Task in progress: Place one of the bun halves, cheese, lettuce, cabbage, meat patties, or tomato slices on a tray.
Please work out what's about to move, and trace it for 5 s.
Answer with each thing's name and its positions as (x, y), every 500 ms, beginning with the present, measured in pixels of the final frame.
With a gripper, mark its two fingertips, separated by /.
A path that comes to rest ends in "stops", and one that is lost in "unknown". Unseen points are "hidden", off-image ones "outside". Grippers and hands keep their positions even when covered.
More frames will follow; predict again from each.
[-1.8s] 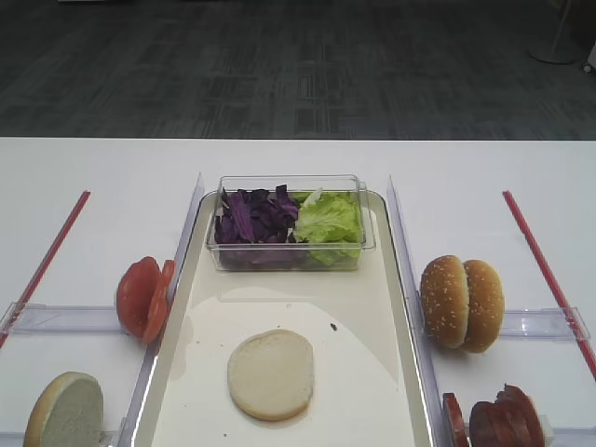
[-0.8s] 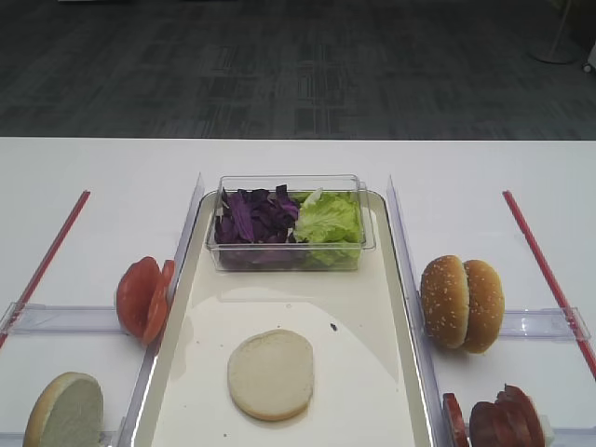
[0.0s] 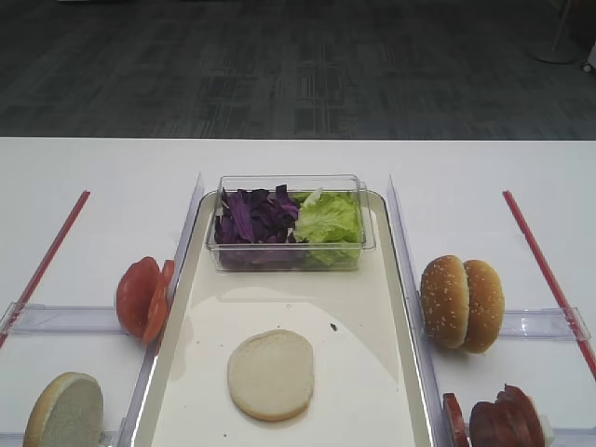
black robot gripper: outside outside outside (527, 158)/(579, 160) (479, 140)/(541, 142) (447, 139)/(503, 140) (416, 144)/(465, 144) (385, 149)/(428, 148) (347, 183)/(389, 180) (311, 213)/(353, 209) (303, 214)/(345, 210)

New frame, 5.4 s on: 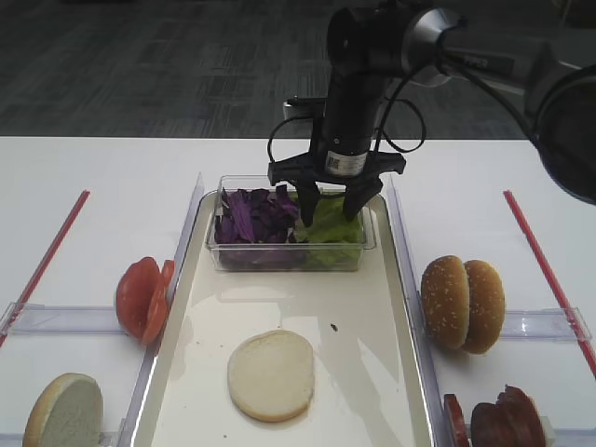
green lettuce leaf: (328, 221) (329, 223) (328, 218) (327, 213) (327, 208) (330, 201) (322, 215) (297, 268) (275, 357) (273, 368) (271, 369)
black robot gripper: (307, 226)/(349, 222) (308, 235)/(343, 229) (313, 220)/(338, 216) (318, 206)/(333, 203) (322, 191)/(329, 190) (329, 185)/(336, 183) (320, 198)/(328, 196) (290, 251)/(299, 247) (267, 338)/(278, 332) (266, 350)/(278, 342) (263, 351)/(276, 343)

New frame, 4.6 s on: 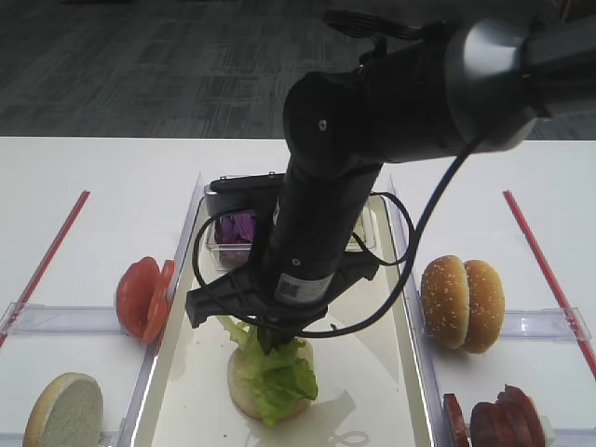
black robot gripper: (266, 353)/(278, 345) (262, 350)/(275, 343) (266, 355)/(278, 347) (270, 360)/(281, 351) (254, 370)/(297, 351) (249, 376)/(307, 349) (260, 368)/(316, 341) (268, 366)/(323, 338) (271, 355)/(328, 327) (271, 328)/(331, 300) (261, 302)/(324, 271)

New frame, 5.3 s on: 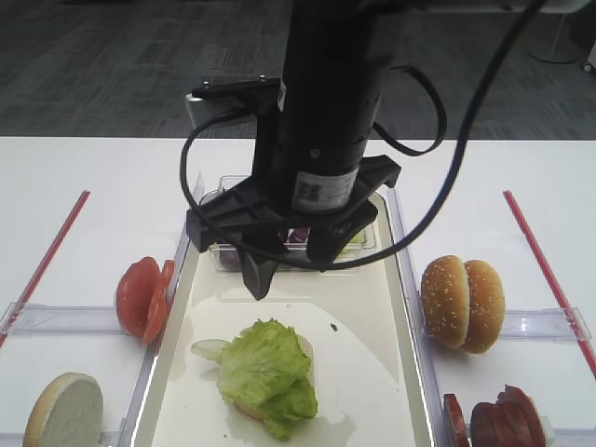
black robot gripper: (258, 299)/(320, 270) (356, 218)/(414, 208) (456, 183)/(513, 178) (530, 171)/(578, 168) (564, 179)/(594, 178) (575, 190)/(594, 188) outside outside outside outside outside

